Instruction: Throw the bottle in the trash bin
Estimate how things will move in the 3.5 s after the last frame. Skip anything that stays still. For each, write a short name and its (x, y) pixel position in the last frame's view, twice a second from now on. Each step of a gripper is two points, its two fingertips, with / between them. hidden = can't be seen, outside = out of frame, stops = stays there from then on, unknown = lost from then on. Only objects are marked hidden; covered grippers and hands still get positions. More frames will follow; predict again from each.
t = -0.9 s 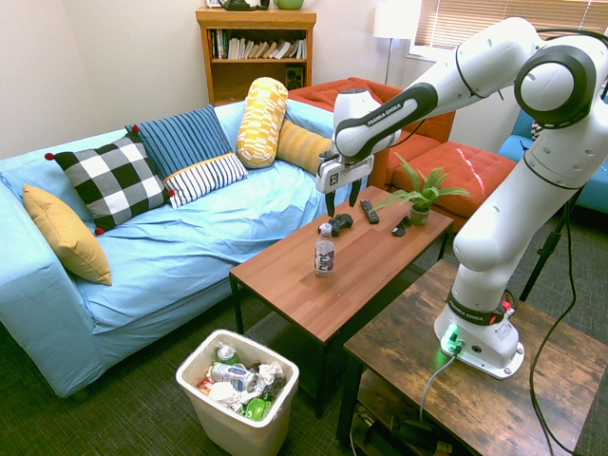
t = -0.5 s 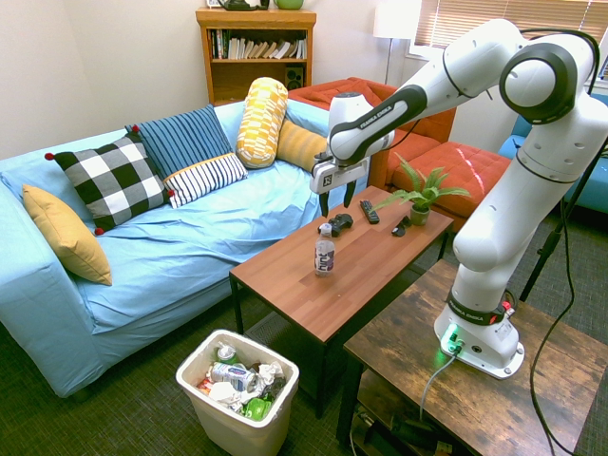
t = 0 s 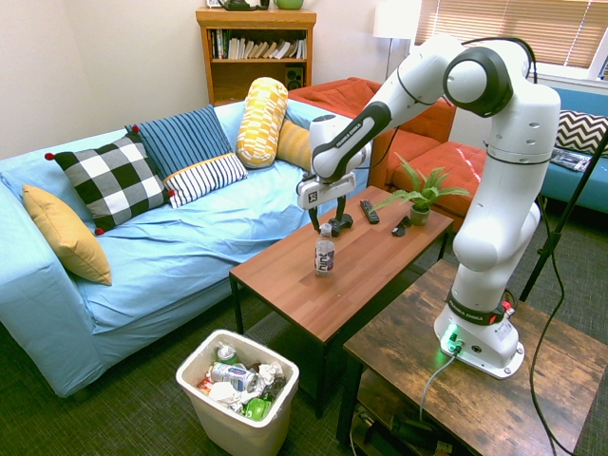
clear plastic bottle: (325, 251) (325, 251) (325, 251) (311, 254) (287, 259) (264, 265) (249, 287) (235, 313)
robot gripper: (317, 231)/(338, 221) (317, 239)/(337, 229) (319, 237)/(335, 230) (307, 240)/(319, 233) (284, 248)/(294, 239) (261, 255)/(270, 245) (242, 281)/(252, 267) (224, 311)/(236, 294)

